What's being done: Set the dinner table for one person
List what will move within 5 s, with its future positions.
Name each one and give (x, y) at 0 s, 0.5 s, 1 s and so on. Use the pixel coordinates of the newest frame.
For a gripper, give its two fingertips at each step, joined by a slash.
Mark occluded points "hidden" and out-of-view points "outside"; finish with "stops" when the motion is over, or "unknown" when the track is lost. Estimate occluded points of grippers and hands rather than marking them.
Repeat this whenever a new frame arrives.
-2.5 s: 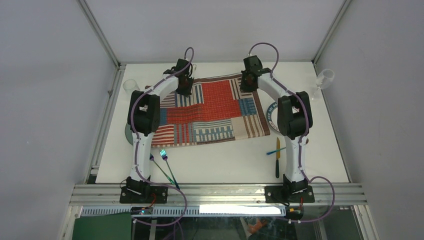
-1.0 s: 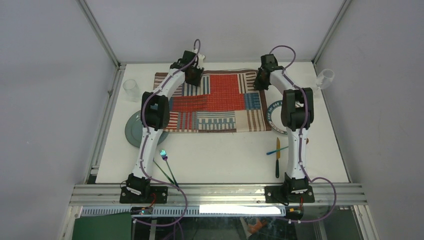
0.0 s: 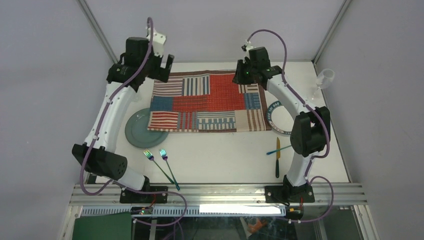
grey-green dinner plate: (146, 129) (146, 129) (146, 129) (146, 129) (147, 128) (153, 127) (155, 128) (152, 132) (151, 134) stops
robot's left gripper: (146, 65)/(167, 72) (122, 112)/(139, 112) (121, 132)/(131, 126) (122, 135)/(130, 128) (124, 135)/(132, 127) (135, 128)/(141, 123) (138, 131)/(138, 130) (133, 134)/(133, 133) (130, 137)/(130, 136) stops
robot's right gripper: (233, 82)/(235, 82) (230, 102)/(233, 102) (232, 106)/(234, 106) (233, 107)/(235, 107) (235, 106)/(238, 106) (240, 106)/(242, 107) (240, 107)/(241, 107) (233, 113)/(233, 113) (214, 116)/(214, 116) (199, 128)/(201, 128) (174, 137)/(177, 137)

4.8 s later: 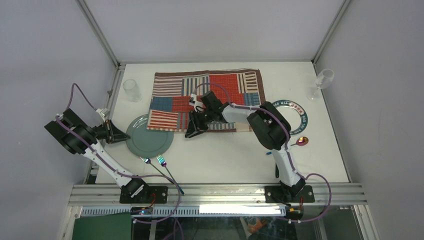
grey-green dinner plate: (150, 136) (150, 136) (150, 136) (149, 136) (147, 135) (147, 134) (145, 133) (144, 133) (144, 132) stops
iridescent fork: (160, 171) (160, 171) (160, 171) (157, 168) (155, 166) (154, 166) (153, 165) (152, 164) (152, 164) (154, 164) (154, 167)
robot's right gripper: (186, 137)/(188, 137) (167, 141)/(170, 141) (172, 145)/(177, 146) (164, 143)/(167, 144) (165, 142)/(165, 142) (165, 139)/(165, 139) (164, 138)/(165, 138) (162, 138)/(164, 137) (162, 137)/(164, 137) (161, 134)/(164, 133) (161, 134)/(164, 133)

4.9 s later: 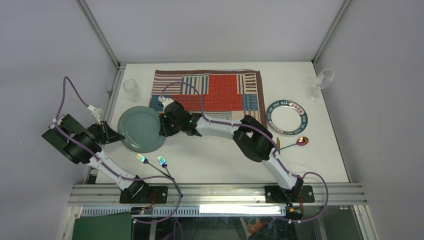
grey-green dinner plate: (142, 130) (149, 127) (156, 124) (164, 120) (173, 115) (179, 112) (184, 108) (189, 103) (190, 104) (193, 99) (207, 100)
robot's left gripper: (125, 137)/(125, 137) (127, 134)/(127, 134) (138, 126)/(138, 126) (146, 120)/(146, 120) (155, 112)/(155, 112) (162, 108)/(162, 108) (166, 105)/(166, 105) (171, 97)/(171, 97) (172, 98)/(172, 98) (176, 95)/(176, 95) (189, 95)/(189, 95)
robot's right gripper: (161, 134)/(164, 133) (163, 134)/(166, 133) (173, 131)/(176, 131) (179, 129)/(181, 129) (186, 125)/(188, 126) (192, 123)/(194, 124) (195, 120)/(197, 121) (199, 115)/(201, 116) (200, 116)/(202, 118) (204, 112)/(206, 113) (216, 113)/(218, 114)

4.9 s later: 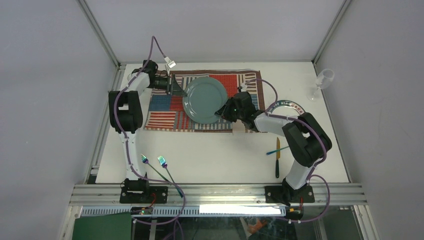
patchwork placemat: (207, 101) (207, 101) (207, 101) (207, 101) (207, 101) (207, 101) (207, 101) (212, 105) (215, 108) stops
grey-green dinner plate: (205, 100) (211, 102) (211, 102) (219, 102) (223, 104) (223, 105) (223, 105) (227, 109) (230, 111) stops
robot's left gripper: (188, 95)/(188, 95) (195, 98)/(195, 98) (195, 98)/(195, 98) (203, 98)/(203, 98) (207, 100)/(207, 100) (207, 101)/(207, 101) (205, 103)/(206, 103) (208, 107)/(209, 107) (211, 113)/(212, 113) stops
robot's right gripper: (215, 113)/(217, 115) (221, 115)/(224, 116) (222, 113)/(224, 114) (230, 113)/(232, 115) (233, 116)/(236, 117) (233, 116)/(237, 118) (233, 113)/(238, 116) (243, 113)/(247, 116) (248, 115)/(252, 117) (251, 111)/(257, 114) (251, 113)/(259, 116)

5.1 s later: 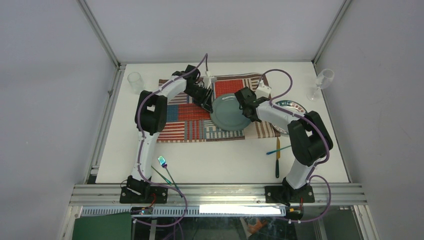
robot's left gripper: (210, 111)/(213, 112) (208, 108)/(213, 110) (192, 90)/(192, 90) (187, 101)/(187, 101) (189, 98)/(189, 98) (189, 98)/(189, 98) (190, 96)/(190, 96) (190, 96)/(191, 96) (182, 75)/(189, 78) (183, 90)/(189, 94) (183, 92)/(190, 96)
robot's right gripper: (251, 113)/(259, 116) (251, 112)/(258, 115) (257, 96)/(257, 96) (262, 90)/(262, 90) (255, 99)/(255, 99) (253, 103)/(253, 103) (252, 104)/(252, 104) (252, 106)/(252, 106) (253, 86)/(259, 87) (283, 121)/(292, 127) (303, 122)/(309, 132)

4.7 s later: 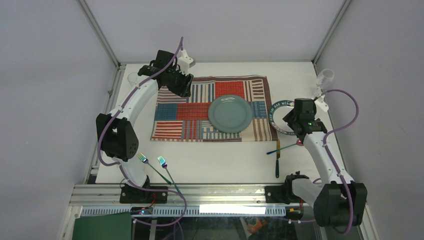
white plate with patterned rim: (289, 117) (289, 117) (289, 117) (289, 117) (289, 117) (289, 117) (289, 115) (289, 108) (272, 108) (250, 106) (221, 105)
robot's left gripper: (183, 91)/(190, 95) (183, 92)/(189, 96) (183, 92)/(190, 96) (184, 93)/(191, 97) (184, 94)/(190, 98) (184, 94)/(190, 98) (183, 95)/(189, 99) (183, 95)/(189, 99) (183, 90)/(189, 93) (182, 86)/(187, 89) (178, 84)/(184, 87)
robot's right gripper: (289, 119)/(298, 127) (301, 125)/(305, 134) (298, 124)/(301, 132) (311, 126)/(313, 134) (303, 128)/(305, 136) (304, 125)/(306, 132) (305, 123)/(305, 126) (302, 120)/(302, 120) (292, 114)/(292, 115) (272, 108)/(272, 108) (238, 103)/(238, 103)

